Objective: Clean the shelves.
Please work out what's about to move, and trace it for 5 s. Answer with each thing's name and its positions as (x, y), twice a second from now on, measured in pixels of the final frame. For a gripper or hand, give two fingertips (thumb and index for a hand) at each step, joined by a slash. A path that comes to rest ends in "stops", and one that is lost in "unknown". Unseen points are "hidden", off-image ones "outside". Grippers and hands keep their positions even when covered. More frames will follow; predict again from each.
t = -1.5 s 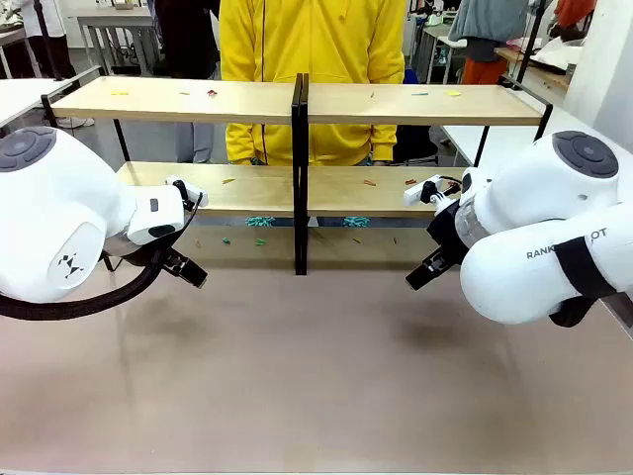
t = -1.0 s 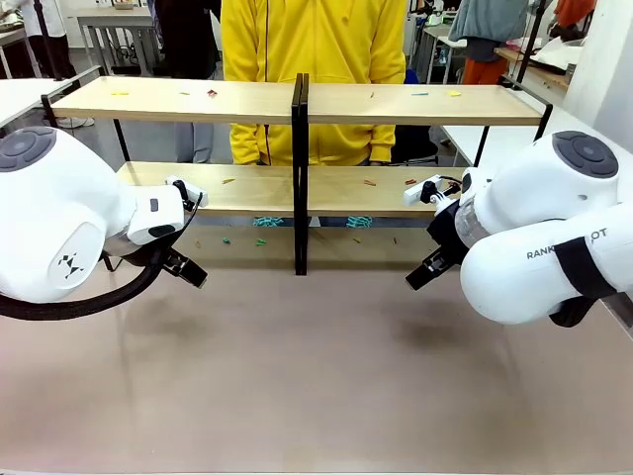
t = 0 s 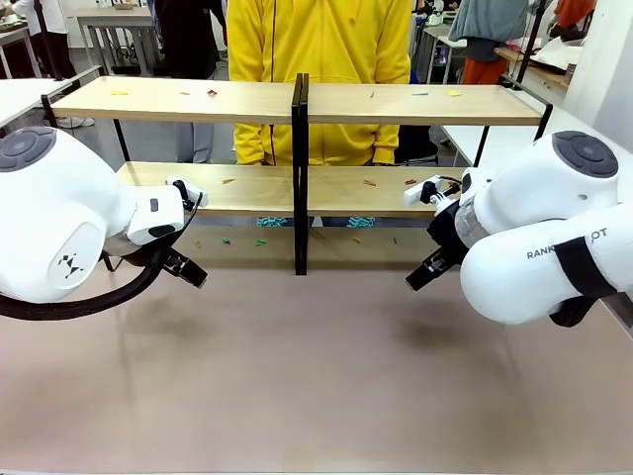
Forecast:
turquoise fluffy duster: (365, 192) (364, 192) (364, 192) (363, 192) (344, 174) (309, 86) (325, 8) (362, 2) (369, 0) (381, 0) (395, 0)
left gripper: (205, 277)/(199, 287) (137, 212)/(133, 223) (70, 146)/(66, 160) (2, 81)/(0, 96) outside (2, 81)/(0, 96) stops
right gripper: (414, 289)/(408, 279) (473, 239)/(468, 229) (532, 189)/(527, 179) (590, 139)/(587, 130) (584, 143)/(582, 134) (584, 130)/(582, 122) (576, 109)/(574, 102) (564, 108)/(562, 100) (561, 106)/(559, 98) (551, 97)/(549, 90) outside
hand on the right: outside outside outside outside (351, 147)/(358, 167) (339, 77)/(331, 97) (342, 0)/(332, 5) (373, 0)/(365, 0) (375, 2)/(370, 0) (370, 8)/(378, 0) (373, 7)/(386, 0)

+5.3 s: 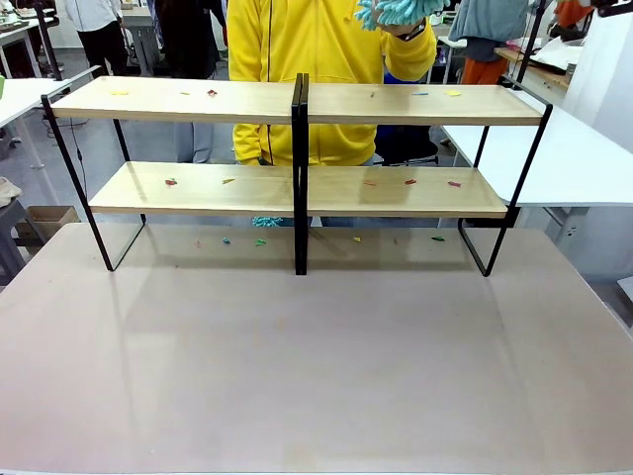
turquoise fluffy duster: (401, 0) (407, 0) (414, 0) (419, 2) (425, 2) (436, 8) (450, 7) hidden hidden hidden hidden
turquoise fluffy duster: (264, 192) (265, 192) (265, 192) (268, 192) (270, 192) (277, 193) (288, 193) (291, 196) (285, 199) (282, 199) (306, 190)
right gripper: outside outside (473, 22)/(454, 0) (468, 30)/(449, 0) (454, 28)/(437, 0) (449, 19)/(440, 4) outside outside outside outside outside
hand on the left: outside outside outside outside outside outside outside outside (276, 213)/(272, 225) (267, 214)/(262, 225) (287, 194)/(281, 205)
hand on the right: (376, 7)/(389, 0) (377, 6)/(392, 1) (379, 6)/(395, 2) (382, 6)/(398, 4) (385, 7)/(401, 6) (379, 29)/(395, 28) (386, 102)/(397, 107) (393, 188)/(396, 200) (391, 214)/(393, 227) (389, 216)/(391, 227) (368, 193)/(367, 204)

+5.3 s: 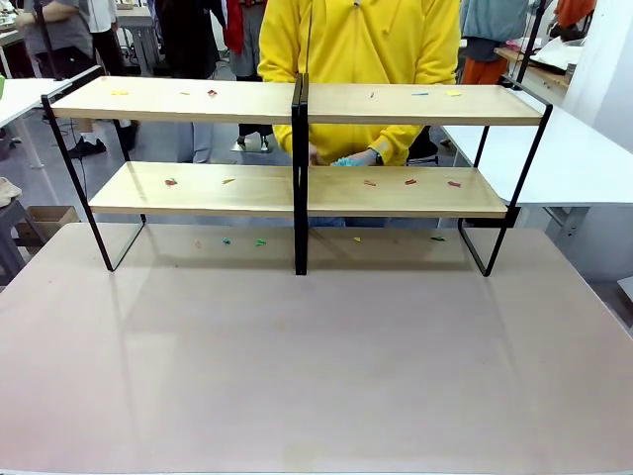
turquoise fluffy duster: hidden hidden (509, 9) (545, 14) (580, 20) (604, 21) (564, 11) (455, 20) (414, 64) (437, 75) (535, 77)
turquoise fluffy duster: (341, 175) (358, 183) (339, 101) (283, 80) (226, 60) (170, 44) (115, 50) (85, 59) (136, 64) (262, 173) hidden
yellow paper scrap: (120, 93) (120, 93) (120, 93) (120, 93) (120, 93) (116, 93) (100, 94) hidden hidden hidden hidden
thin yellow paper scrap: (184, 93) (184, 93) (184, 93) hidden hidden hidden hidden hidden (114, 278) stops
red paper scrap: (212, 93) (212, 93) (212, 93) (195, 93) (179, 92) (155, 93) (109, 96) hidden (115, 273) stops
right gripper: outside outside (599, 14)/(595, 6) outside outside outside outside (480, 20)/(475, 14) (432, 69)/(425, 64) (455, 80)/(448, 74) (553, 82)/(546, 76)
hand on the left: (327, 165)/(319, 175) (341, 138)/(334, 154) (301, 68)/(295, 78) (264, 50)/(255, 56) (226, 31)/(215, 33) (185, 16)/(171, 14) (132, 17)/(117, 13) (106, 19)/(91, 17) (147, 35)/(133, 34) (234, 160)/(224, 166) (269, 215)/(265, 226)
hand on the right: (347, 158)/(344, 169) (361, 166)/(363, 181) outside outside outside outside outside outside outside outside (375, 218)/(379, 227)

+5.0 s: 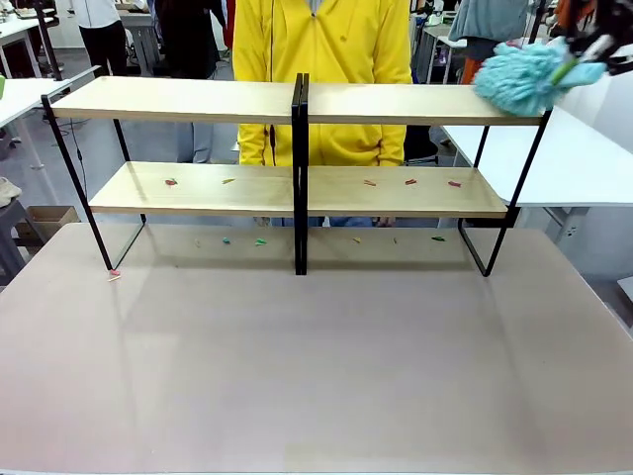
turquoise fluffy duster: (535, 77) (518, 21) hidden hidden hidden hidden (631, 0) (603, 0) (475, 275) (357, 244) (260, 218)
turquoise fluffy duster: hidden hidden hidden (341, 119) (347, 129) (356, 147) (407, 151) (435, 151) (452, 151) (422, 144) (382, 149)
yellow paper scrap: hidden (479, 173) (479, 173) (479, 173) (479, 173) (479, 173) (479, 173) (479, 173) hidden hidden (461, 178)
orange paper scrap: (370, 183) (370, 183) (370, 183) (370, 183) hidden hidden hidden hidden hidden hidden (487, 238)
red paper scrap: (410, 182) (410, 182) (410, 182) (410, 182) (410, 182) (410, 182) hidden hidden hidden hidden (508, 245)
magenta paper scrap: (454, 184) (454, 184) (454, 184) (454, 184) (454, 184) (454, 184) (454, 184) hidden hidden hidden (496, 240)
right gripper: (553, 82)/(546, 76) (550, 24)/(546, 17) outside outside outside outside outside outside (619, 239)/(613, 228) (453, 229)/(450, 218) (315, 219)/(314, 210)
hand on the left: (269, 215)/(265, 226) (268, 215)/(264, 225) (279, 163)/(275, 173) (292, 99)/(288, 109) outside outside outside outside (427, 121)/(420, 129) outside outside
hand on the right: (375, 218)/(379, 227) (381, 217)/(385, 227) outside outside outside (414, 190)/(416, 206) outside outside outside outside outside

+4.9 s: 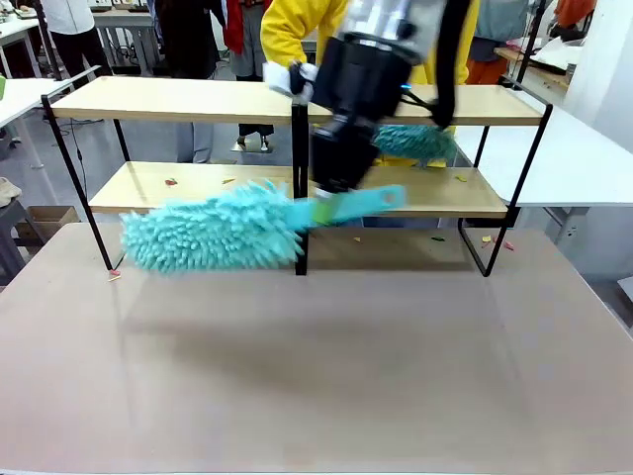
turquoise fluffy duster: (263, 220) (246, 211) (228, 167) (230, 162) (233, 157) (211, 168) (167, 200) (189, 203) (215, 175) (235, 165) (231, 169)
turquoise fluffy duster: (398, 139) (321, 193) (336, 198) (352, 180) (367, 161) (394, 150) (436, 151) (464, 151) (423, 136) (376, 144) hidden
yellow paper scrap: (461, 178) (461, 178) (461, 178) (461, 178) (461, 178) (461, 178) hidden hidden (484, 260) stops
right gripper: (320, 221)/(319, 211) (293, 215)/(294, 206) (264, 183)/(268, 175) (260, 176)/(265, 169) (256, 169)/(262, 163) (255, 180)/(260, 173) (263, 210)/(266, 200) (284, 212)/(287, 201) (269, 190)/(273, 181) (268, 181)/(273, 174) (257, 185)/(263, 179)
hand on the left: outside outside outside outside outside outside (405, 126)/(396, 132) (434, 133)/(422, 137) outside outside outside

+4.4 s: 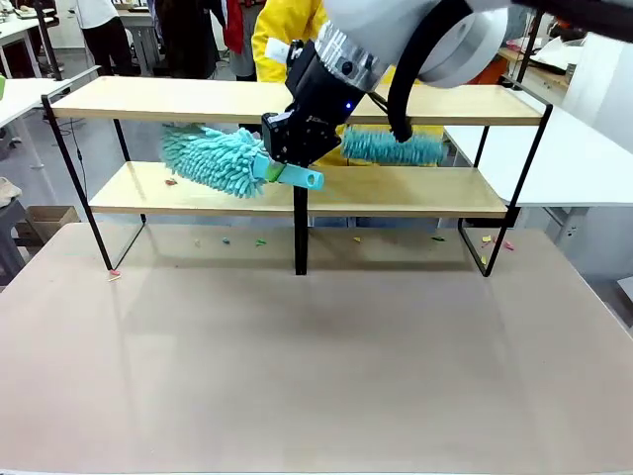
turquoise fluffy duster: (236, 164) (232, 168) (227, 173) (220, 177) (204, 184) (187, 190) (227, 203) (280, 219) (401, 157) (566, 45) (631, 0)
turquoise fluffy duster: (376, 144) hidden hidden hidden hidden (327, 192) (361, 197) (403, 203) (431, 207) (448, 210) (444, 198)
red paper scrap: (171, 182) (171, 182) (171, 182) (164, 193) (131, 246) (97, 299) (90, 310) stops
green paper scrap: (438, 238) (438, 238) (438, 238) (438, 238) (438, 238) (438, 238) hidden hidden hidden hidden (486, 247)
right gripper: (270, 180)/(275, 173) (259, 184)/(265, 178) (249, 189)/(255, 182) (243, 193)/(250, 186) (257, 195)/(262, 188) (271, 198)/(274, 190) (323, 212)/(325, 203) (384, 229)/(385, 218) outside outside outside
hand on the left: outside outside outside outside outside (337, 146)/(329, 150) (366, 151)/(358, 157) (402, 156)/(394, 164) (422, 157)/(415, 167) (431, 156)/(426, 166) (417, 143)/(411, 155)
hand on the right: outside outside outside (404, 214)/(406, 225) (410, 203)/(412, 216) (417, 191)/(419, 207) outside outside outside outside outside

